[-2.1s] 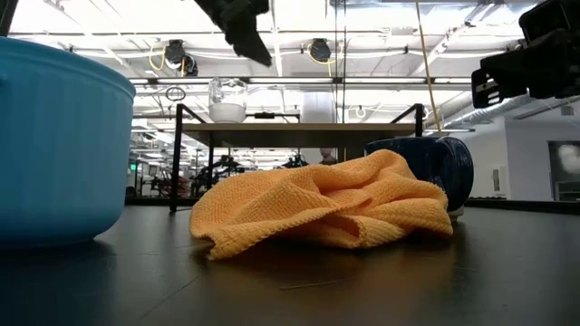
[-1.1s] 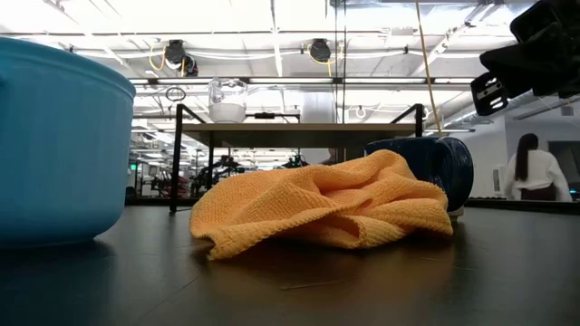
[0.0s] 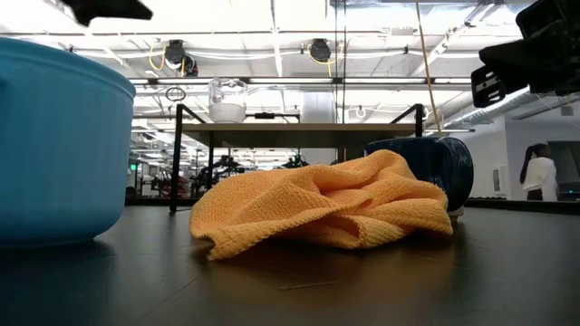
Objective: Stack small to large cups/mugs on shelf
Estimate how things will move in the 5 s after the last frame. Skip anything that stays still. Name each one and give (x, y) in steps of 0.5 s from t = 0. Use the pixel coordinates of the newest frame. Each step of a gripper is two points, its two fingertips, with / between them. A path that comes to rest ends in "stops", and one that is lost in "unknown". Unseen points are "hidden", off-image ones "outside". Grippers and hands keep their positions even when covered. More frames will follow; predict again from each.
left gripper: (150, 19)/(152, 14) (121, 24)/(122, 17) (109, 26)/(111, 20) (111, 47)/(113, 42) (122, 68)/(124, 64) (148, 43)/(150, 38) (147, 51)/(149, 44) (140, 41)/(141, 34) (133, 29)/(135, 23) (135, 30)/(137, 23) outside

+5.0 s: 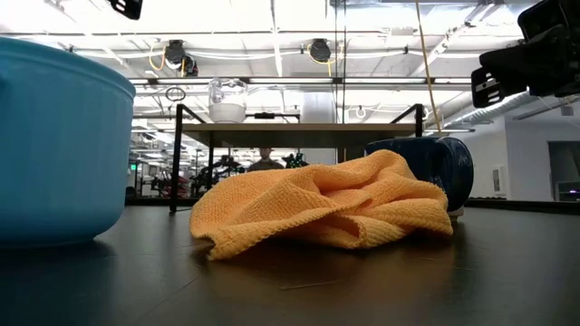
left gripper: outside outside outside outside outside (72, 4)/(78, 4) outside (88, 48)/(95, 49) (85, 66)/(102, 71) (81, 52)/(112, 66) (92, 48)/(120, 65)

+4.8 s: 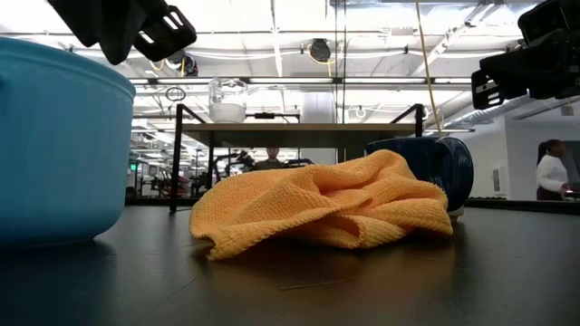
left gripper: (87, 47)/(116, 64) (101, 49)/(127, 67) (105, 51)/(130, 69) (106, 56)/(131, 73) (108, 62)/(132, 77) (109, 67)/(132, 81) (113, 70)/(131, 81) (116, 73)/(130, 81) (123, 74)/(139, 86) (100, 41)/(154, 91) (78, 48)/(142, 96)

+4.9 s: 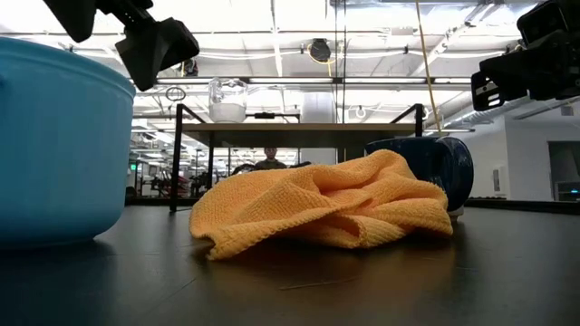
light blue mug: (38, 142) (38, 142) (38, 142) (38, 142) (37, 142) (33, 140) (45, 128) (84, 92) (115, 50) (119, 27) (116, 16)
left gripper: (79, 42)/(143, 91) (76, 75)/(140, 116) (70, 81)/(135, 118) (64, 86)/(131, 120) (64, 93)/(126, 121) (87, 103)/(117, 117) (109, 96)/(119, 100) (123, 59)/(131, 59) (125, 20)/(132, 17) (118, 1)/(125, 0) (113, 0)/(120, 0)

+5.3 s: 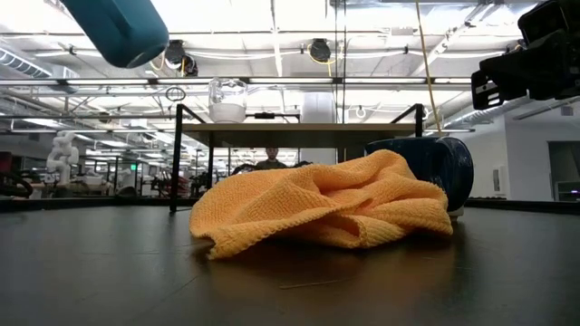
light blue mug: (114, 13) (136, 6) (154, 3) (157, 13) (174, 5) (231, 0) (258, 0) (281, 6) (282, 26) (283, 43) (282, 58)
left gripper: outside outside outside (142, 1)/(145, 0) (149, 0)/(151, 0) outside outside (271, 0)/(275, 0) (272, 17)/(276, 13) (274, 33)/(278, 29) (274, 45)/(278, 42)

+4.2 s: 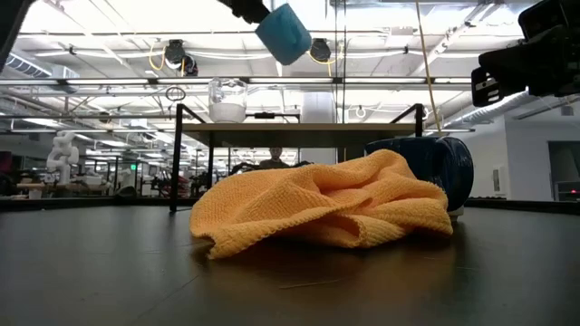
light blue mug: (284, 34) (282, 49) (281, 64) (280, 79) (277, 81) (270, 87) (275, 95) (276, 96) (280, 98) stops
left gripper: (274, 25)/(277, 22) (274, 37)/(278, 34) (274, 50)/(279, 47) (275, 62)/(279, 60) (271, 63)/(276, 62) (266, 69)/(270, 68) (270, 79)/(275, 77) (272, 80)/(276, 78) (275, 81)/(280, 81) (277, 84)/(282, 83) (278, 86)/(283, 85)

